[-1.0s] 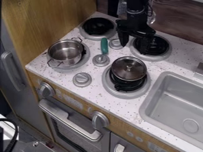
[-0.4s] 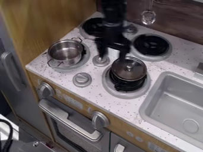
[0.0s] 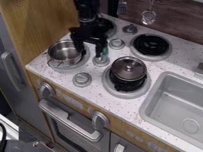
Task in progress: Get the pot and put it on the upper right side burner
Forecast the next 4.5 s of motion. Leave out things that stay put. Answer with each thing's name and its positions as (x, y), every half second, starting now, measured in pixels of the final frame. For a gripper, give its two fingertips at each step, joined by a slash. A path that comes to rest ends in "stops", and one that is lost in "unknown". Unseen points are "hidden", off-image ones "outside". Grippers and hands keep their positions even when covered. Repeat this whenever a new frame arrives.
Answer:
silver pot with two handles: (65, 53) (65, 53) (65, 53) (70, 51) (98, 43) (138, 35) (145, 39) (151, 40) (152, 42) (152, 43)
black robot gripper: (79, 53)/(98, 57) (74, 56)/(92, 60) (76, 57)/(87, 61) (82, 54)/(87, 57) (110, 49)/(113, 51) (150, 45)/(153, 47) (155, 48)/(158, 49) (159, 50)/(162, 51) (150, 47)/(161, 53) (140, 43)/(159, 54)

